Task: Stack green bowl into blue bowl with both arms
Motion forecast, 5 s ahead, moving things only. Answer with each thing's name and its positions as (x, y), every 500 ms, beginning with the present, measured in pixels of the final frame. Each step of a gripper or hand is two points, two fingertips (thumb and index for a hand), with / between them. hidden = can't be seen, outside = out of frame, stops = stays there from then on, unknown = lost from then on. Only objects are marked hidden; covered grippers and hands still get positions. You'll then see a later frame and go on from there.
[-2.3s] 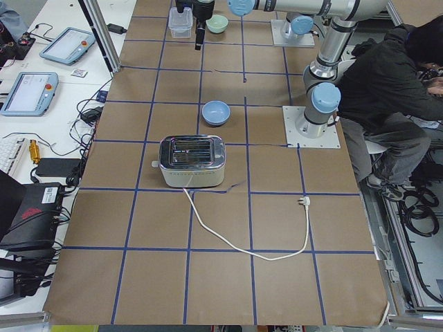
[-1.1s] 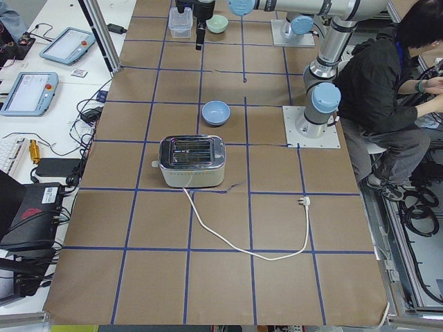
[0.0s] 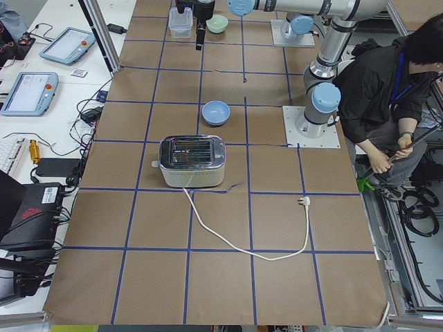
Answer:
hand on the left: (390, 164)/(386, 171) (391, 165)/(386, 172) (392, 166)/(386, 173) (390, 168)/(385, 174) (389, 170)/(383, 175) (388, 171)/(382, 176) (388, 172)/(382, 178) stops
hand on the right: (401, 147)/(397, 154) (397, 153)/(393, 160) (392, 159)/(389, 167) (390, 162)/(387, 170) (389, 163)/(386, 171) (389, 164)/(386, 172) (391, 164)/(388, 171) (393, 165)/(390, 171) (393, 165)/(390, 172) (392, 165)/(389, 172) (389, 166)/(387, 173)
robot's left gripper: (199, 52)/(199, 38) (199, 52)/(199, 39) (199, 52)/(199, 39) (200, 52)/(200, 39) (200, 52)/(200, 39) (200, 52)/(200, 39) (201, 52)/(201, 39) (201, 52)/(200, 39) (201, 52)/(201, 39) (201, 52)/(201, 39) (207, 86)/(207, 72)

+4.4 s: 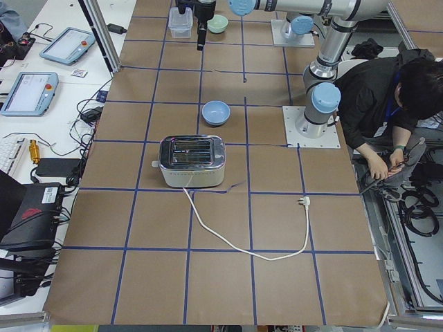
blue bowl: (216, 113) (216, 113) (216, 113) (216, 111) (214, 100) (212, 90) (210, 80) (210, 72) (210, 65) stops
green bowl: (217, 24) (217, 24) (217, 24) (217, 24) (217, 24) (217, 24) (216, 23) (215, 23) (214, 22) (209, 15) (208, 21)
hand on the left: (386, 174)/(382, 180) (386, 175)/(382, 180) (386, 176)/(381, 181) (385, 176)/(379, 181) (384, 177)/(379, 181) (384, 177)/(378, 181) (383, 177)/(377, 181) (380, 175)/(375, 180) stops
hand on the right: (393, 165)/(389, 172) (390, 166)/(387, 173) (388, 167)/(386, 174) (388, 168)/(386, 175) (388, 169)/(386, 175) (388, 169)/(386, 176) (387, 169)/(385, 175) (385, 167)/(382, 174) stops
robot's left gripper: (201, 52)/(201, 39) (205, 74)/(205, 60) (209, 119)/(209, 104) (213, 129)/(212, 115) (218, 129)/(217, 123) (216, 115)/(216, 114) (212, 92)/(212, 91) (211, 75)/(211, 74) (214, 75)/(213, 74) (214, 77)/(212, 72) (204, 79)/(201, 65)
robot's right gripper: outside outside outside outside (211, 13)/(212, 4) (212, 23)/(213, 16) (215, 27)/(216, 20) (216, 26)/(216, 24) (214, 21)/(215, 21) (210, 12)/(210, 12) (206, 15)/(206, 14)

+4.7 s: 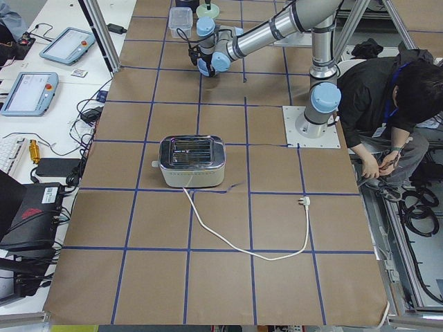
green bowl: (208, 12) (207, 25) (207, 38) (207, 50) (208, 58) (209, 61) stops
robot's left gripper: (212, 76)/(209, 69) (198, 81)/(197, 66) (194, 71)/(197, 57) (198, 56)/(201, 42) stops
robot's right gripper: (208, 12)/(208, 11) (204, 19)/(204, 18) (204, 33)/(204, 33) (209, 50)/(209, 49) (211, 56)/(211, 56) (209, 58)/(210, 54) (202, 45)/(206, 38) (200, 21)/(204, 12) outside outside outside

